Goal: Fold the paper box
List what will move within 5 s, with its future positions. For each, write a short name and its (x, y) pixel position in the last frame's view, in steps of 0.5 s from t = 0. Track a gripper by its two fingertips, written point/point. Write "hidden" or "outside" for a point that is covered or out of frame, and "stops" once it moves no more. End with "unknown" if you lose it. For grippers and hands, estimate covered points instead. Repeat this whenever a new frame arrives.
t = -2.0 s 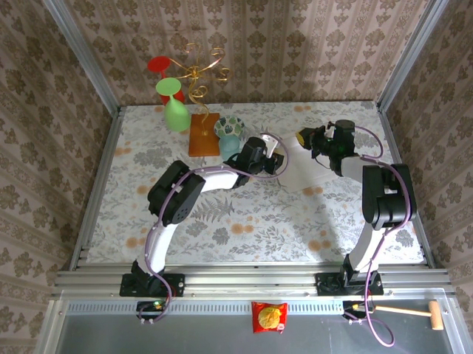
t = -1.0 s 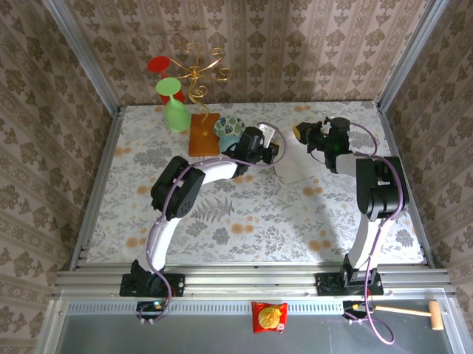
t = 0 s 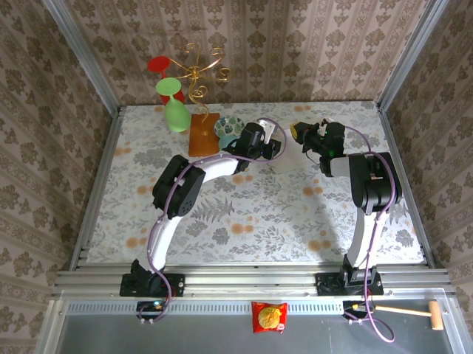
white paper box: (293, 151) (298, 172) (301, 185) (300, 186) (299, 187) (299, 186) (300, 186) (301, 186) (294, 178) (289, 171) (287, 167)
robot's left gripper: (273, 140)/(278, 143) (272, 151)/(280, 155) (257, 156)/(263, 158) (255, 166)/(260, 168) (264, 166)/(268, 168) (265, 166)/(271, 169) (266, 167)/(273, 170) (271, 168)/(277, 171) (265, 169)/(270, 172) (260, 162)/(266, 166) (263, 154)/(267, 158)
robot's right gripper: (291, 126)/(291, 126) (303, 128)/(303, 128) (282, 153)/(282, 154) (278, 148)/(278, 148) (280, 148)/(280, 149) (282, 148)/(282, 149) (287, 149)/(287, 149) (292, 150)/(292, 150) (289, 149)/(289, 149) (288, 146)/(288, 146) (288, 143)/(288, 143)

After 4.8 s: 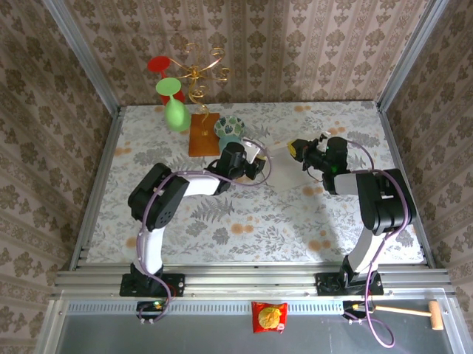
white paper box: (287, 167) (286, 166) (288, 167) (292, 174) (296, 182) (297, 189) (300, 193) stops
robot's left gripper: (259, 156)/(264, 160) (263, 153)/(268, 156) (261, 149)/(266, 151) (261, 146)/(266, 148) (267, 160)/(272, 162) (264, 160)/(269, 162) (265, 163)/(270, 166) (264, 128)/(266, 127) (272, 138)/(274, 136) (277, 145)/(279, 143) (271, 148)/(277, 144)
robot's right gripper: (288, 143)/(288, 144) (288, 141)/(288, 141) (285, 136)/(285, 137) (285, 134)/(285, 134) (291, 148)/(291, 148) (284, 148)/(284, 148) (291, 156)/(291, 157) (293, 152)/(293, 152) stops

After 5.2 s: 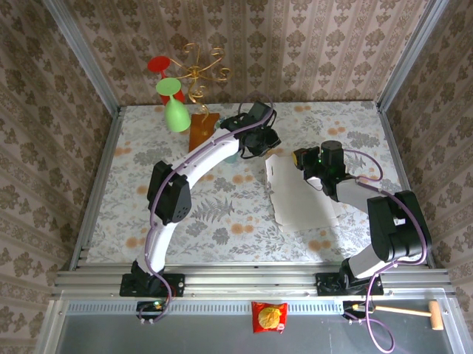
white paper box: (302, 192) (303, 192) (303, 191) (304, 190) (304, 190) (305, 189) (305, 188) (305, 185) (305, 181) (304, 178) (303, 178)
robot's left gripper: (270, 148)/(276, 144) (270, 156)/(276, 151) (275, 155)/(275, 155) (258, 138)/(263, 136) (256, 166)/(258, 166) (271, 165)/(274, 167) (277, 167)/(280, 168) (278, 164)/(284, 168) (278, 159)/(285, 164) (280, 156)/(282, 157) (282, 153)/(282, 153)
robot's right gripper: (294, 153)/(294, 153) (294, 153)/(294, 153) (295, 153)/(295, 153) (298, 151)/(298, 152) (299, 153)/(299, 153) (300, 153)/(300, 153) (300, 154)/(300, 154) (301, 152)/(301, 152) (301, 150)/(301, 150) (303, 147)/(303, 147) (304, 144)/(304, 148)

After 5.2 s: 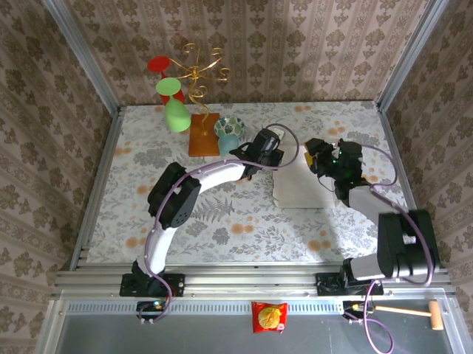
white paper box: (302, 178) (282, 187) (270, 191) (270, 190) (269, 189) (269, 189) (271, 189) (272, 189) (272, 187) stops
robot's left gripper: (275, 153)/(276, 153) (244, 161)/(244, 161) (240, 165)/(240, 165) (239, 164)/(240, 164) (240, 163)/(240, 163) stops
robot's right gripper: (305, 142)/(306, 153) (315, 140)/(323, 150) (310, 151)/(315, 157) (298, 148)/(304, 154) (295, 150)/(301, 157) (295, 151)/(295, 151) (314, 159)/(318, 169) (300, 181)/(305, 190) (295, 173)/(299, 179) (286, 173)/(290, 177) (313, 143)/(317, 147)

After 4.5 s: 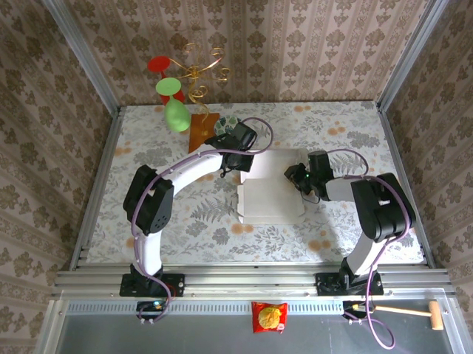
robot's right gripper: (286, 173)/(290, 178) (314, 143)/(319, 147) (311, 165)/(314, 168) (301, 163)/(303, 165) (298, 166)/(301, 167) (294, 164)/(299, 165) (293, 166)/(297, 167) (293, 165)/(297, 165) (291, 164)/(297, 163) (299, 161)/(304, 160) (305, 161)/(311, 161)

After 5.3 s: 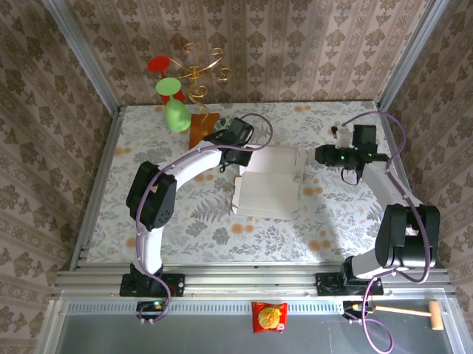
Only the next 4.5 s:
white paper box: (268, 182) (268, 182) (268, 182) (268, 181) (269, 180) (270, 178) (272, 178) (274, 179) (280, 182) (284, 182)
robot's left gripper: (241, 155)/(242, 155) (241, 155)/(242, 155) (242, 155)/(242, 155) (242, 154)/(242, 155) (242, 154)/(242, 155) (243, 153)/(243, 154) (243, 153)/(243, 153) (246, 153)/(246, 154) (255, 160)/(255, 160) (256, 176)/(260, 177)
robot's right gripper: (315, 152)/(322, 153) (303, 164)/(310, 164) (300, 163)/(307, 163) (297, 163)/(304, 162) (294, 162)/(301, 161) (292, 162)/(298, 160) (296, 155)/(296, 155) (300, 158)/(301, 158) (309, 167)/(309, 167) (311, 178)/(311, 178)

